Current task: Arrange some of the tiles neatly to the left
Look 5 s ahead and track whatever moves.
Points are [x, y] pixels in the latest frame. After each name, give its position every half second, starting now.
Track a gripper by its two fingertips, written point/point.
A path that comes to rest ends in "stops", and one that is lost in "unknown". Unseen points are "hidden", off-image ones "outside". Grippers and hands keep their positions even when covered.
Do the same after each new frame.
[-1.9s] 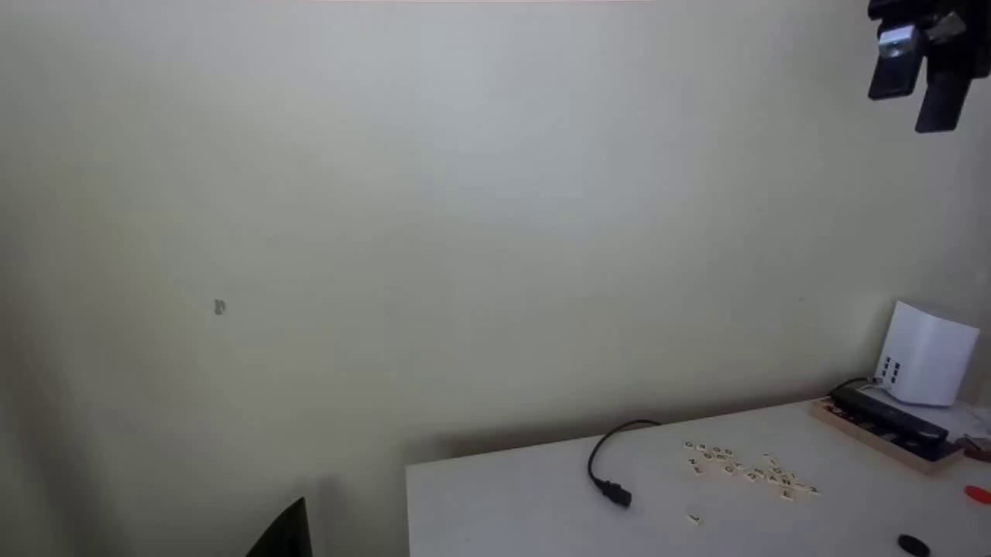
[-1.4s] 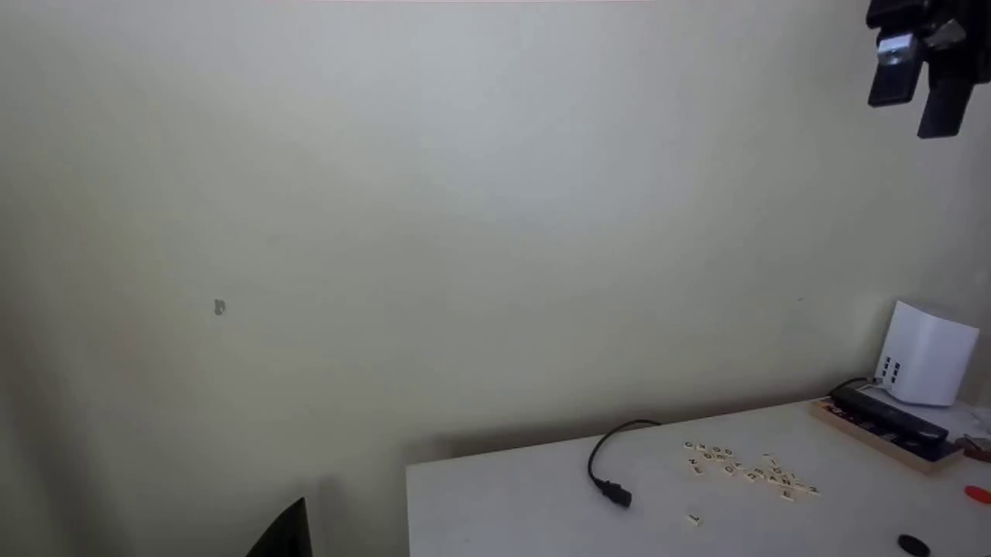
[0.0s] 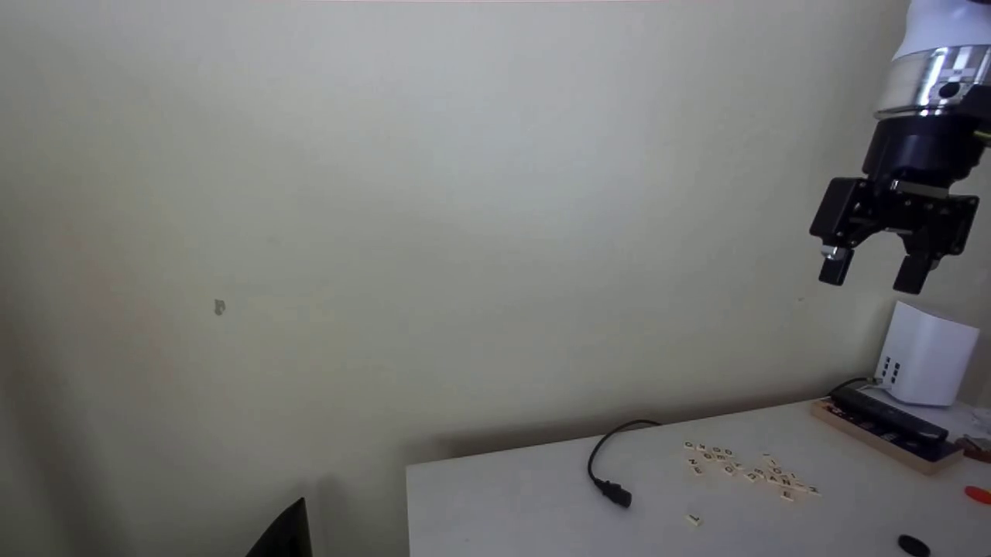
gripper: [903, 290]/[832, 283] [903, 290]/[832, 283] [892, 312]/[822, 309] [856, 349]/[792, 346] [839, 394]/[778, 390] [837, 393]/[777, 389] [816, 410]/[760, 411] [786, 425]/[738, 427] [754, 442]/[733, 444] [736, 454]/[736, 454] [736, 459]/[736, 459]

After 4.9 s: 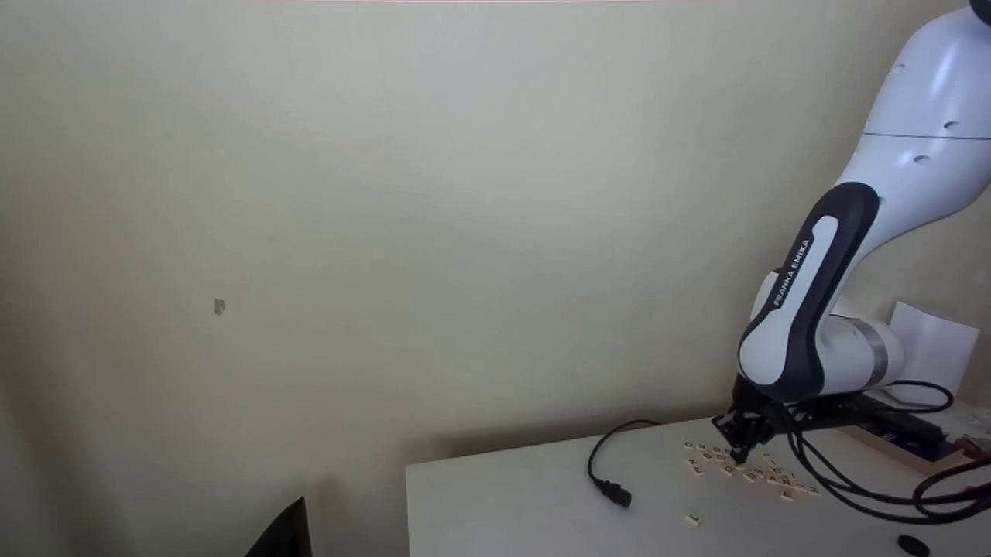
cream letter tile: [737, 464] [736, 465] [736, 467] [739, 479] [743, 490] [744, 501] stops
gripper: [737, 459]/[736, 459] [733, 461]/[733, 461] [731, 461]/[730, 461] [738, 470]/[738, 470] [749, 484]/[749, 484] [743, 494]/[742, 494] [740, 499]/[740, 499] [752, 491]/[751, 491] [750, 465]/[750, 465] [742, 450]/[742, 450] [730, 456]/[730, 456]

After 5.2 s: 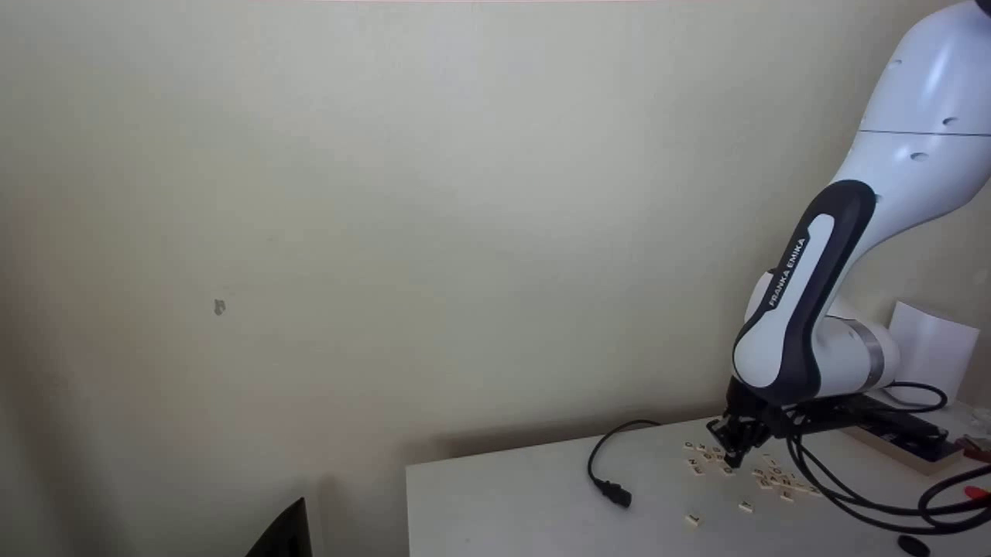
cream letter tile: [728, 469] [735, 475] [743, 481] [750, 488] [753, 493] stops
gripper: [731, 463]/[730, 463] [728, 467]/[728, 467] [730, 470]/[730, 470] [752, 483]/[751, 483] [761, 490]/[761, 490] [760, 493]/[760, 492] stops

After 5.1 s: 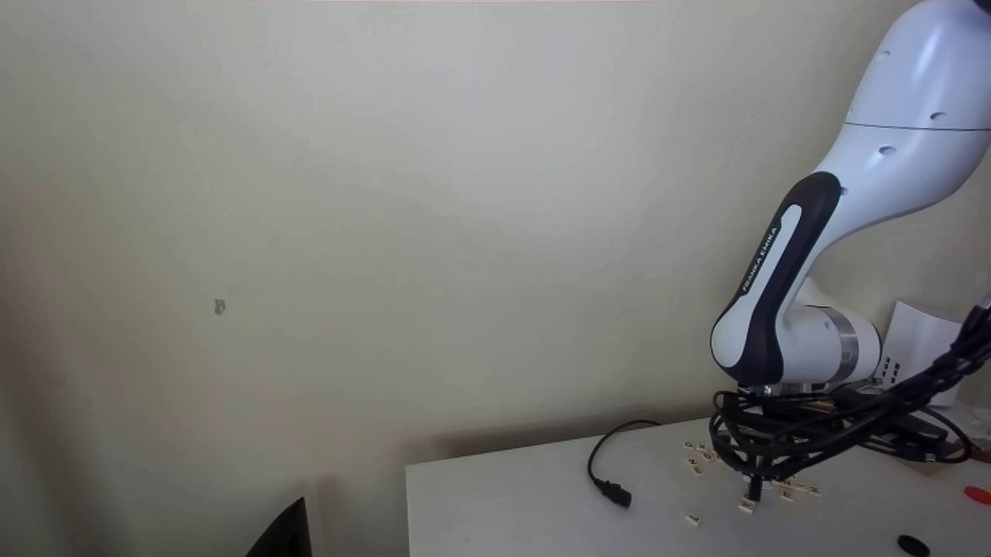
gripper: [754, 496]/[753, 496] [757, 489]/[757, 489] [763, 477]/[762, 477] [772, 461]/[771, 461] [753, 464]/[753, 464] [763, 472]/[763, 472] [764, 481]/[764, 482] stops

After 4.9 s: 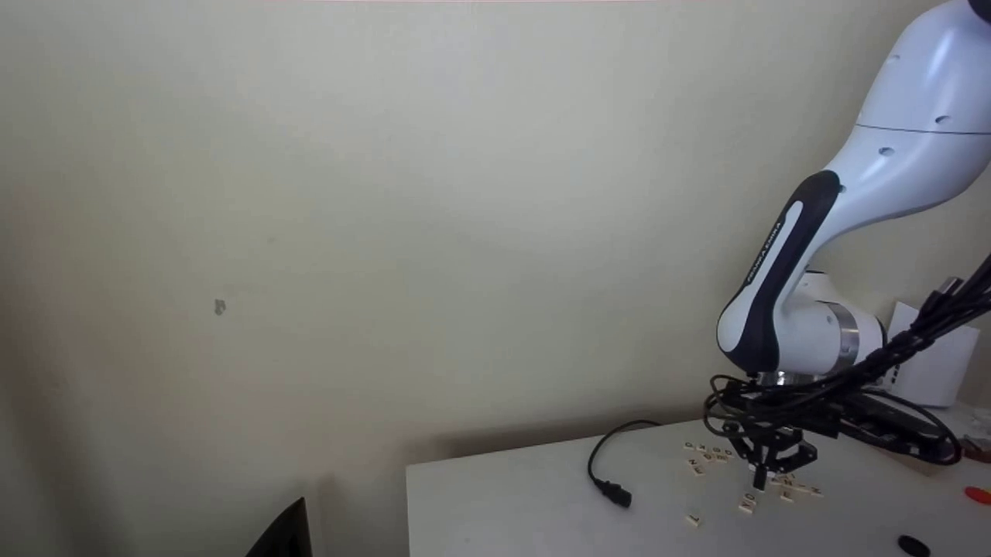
gripper: [759, 485]/[758, 485] [756, 488]/[756, 488] [756, 466]/[756, 465] [751, 461]/[750, 460] [747, 466]/[746, 466] [757, 474]/[757, 474] [763, 477]/[763, 477] [762, 479]/[762, 479] stops

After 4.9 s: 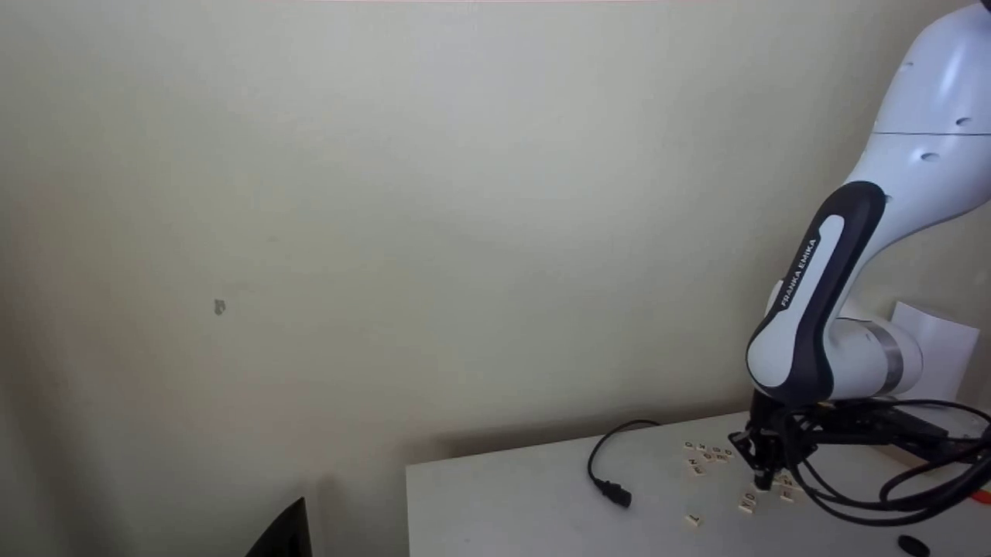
cream letter tile: [760, 487] [756, 489] [753, 487] [750, 486] [747, 484] [741, 482] stops
gripper: [761, 485]/[761, 485] [758, 486]/[757, 485] [761, 484]/[760, 484] [758, 483]/[757, 483] [753, 482]/[752, 481] [745, 481]/[745, 480] [743, 481]/[743, 480] [741, 468]/[740, 468] stops

